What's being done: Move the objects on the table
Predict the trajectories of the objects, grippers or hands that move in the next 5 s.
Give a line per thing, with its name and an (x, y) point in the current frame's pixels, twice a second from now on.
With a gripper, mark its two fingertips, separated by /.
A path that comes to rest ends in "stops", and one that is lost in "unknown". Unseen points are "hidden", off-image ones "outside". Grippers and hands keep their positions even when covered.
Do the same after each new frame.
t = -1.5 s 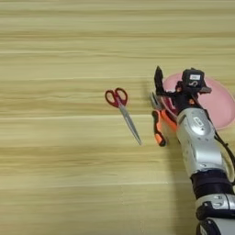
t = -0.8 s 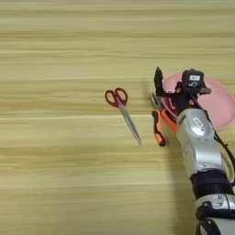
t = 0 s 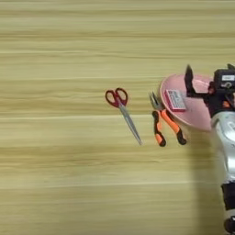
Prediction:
black robot gripper: (188, 64)/(228, 64) outside outside outside outside (231, 130)/(233, 119) (229, 129)/(233, 119) (230, 127)/(233, 118) outside outside outside

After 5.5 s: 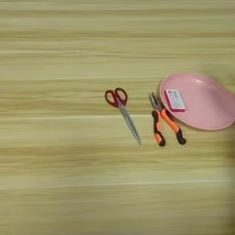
roll of clear tape: hidden (208, 34) (129, 56) (72, 75) (68, 100) (74, 102) (77, 104) stops
black robot gripper: outside (180, 35)/(202, 29) (109, 62)/(124, 54) (53, 88)/(68, 74) (50, 115)/(62, 99) (57, 116)/(68, 102) (65, 113)/(76, 99) (93, 98)/(113, 87) (120, 82)/(151, 75) (139, 82)/(176, 77) (147, 106)/(184, 102)

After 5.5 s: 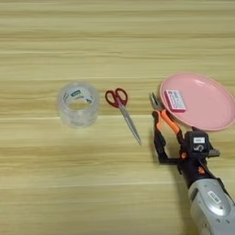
orange and black pliers: (164, 121) (164, 121) (164, 121) (164, 121) (164, 121) (161, 121) (154, 121) (151, 115) (163, 98) (195, 87) (200, 95)
black robot gripper: (155, 129)/(192, 127) (153, 133)/(189, 132) (150, 132)/(184, 132) (150, 129)/(181, 129) (151, 126)/(180, 125) (149, 124)/(175, 123) (143, 125)/(165, 123) (140, 118)/(163, 116) (151, 101)/(176, 100) (181, 89)/(206, 90) (188, 96)/(212, 95)

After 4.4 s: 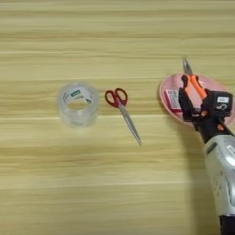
orange and black pliers: (194, 86) (199, 94) (205, 101) (207, 103) (206, 104) (206, 104) (206, 104) (202, 103) (198, 103) (195, 102) (191, 105)
pink plate: (198, 101) (198, 100) (199, 99) (198, 100) (198, 100) (198, 100) (198, 100) (196, 99) (194, 98) (192, 97) (186, 100)
small red and white box: (175, 101) (175, 100) (175, 99) (175, 99) (174, 99) (174, 99) (174, 99) (172, 97) (170, 96) (168, 95) (163, 101)
black robot gripper: (180, 88)/(206, 89) (187, 95)/(212, 94) (193, 102)/(218, 99) (191, 101)/(219, 97) (188, 95)/(220, 92) (219, 90)/(231, 91) (224, 95)/(233, 107) (210, 96)/(224, 117) (204, 98)/(215, 115) (206, 101)/(211, 111) (207, 105)/(210, 110)

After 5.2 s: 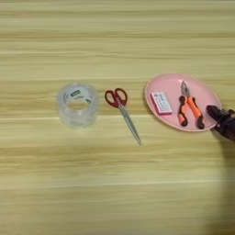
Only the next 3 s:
orange and black pliers: (189, 106) (184, 114) (176, 116) (175, 115) (175, 115) (175, 115) (175, 113)
pink plate: (183, 102) (176, 112) (168, 114) (167, 114) (167, 114) (167, 114) (169, 110)
small red and white box: (161, 104) (155, 114) (147, 117) (147, 117) (147, 117) (147, 117) (148, 111)
black robot gripper: (207, 106)/(209, 111) (202, 113)/(204, 117) (193, 114)/(196, 119) (192, 112)/(197, 120) (187, 108)/(200, 124) (192, 110)/(198, 120) (195, 111)/(198, 116)

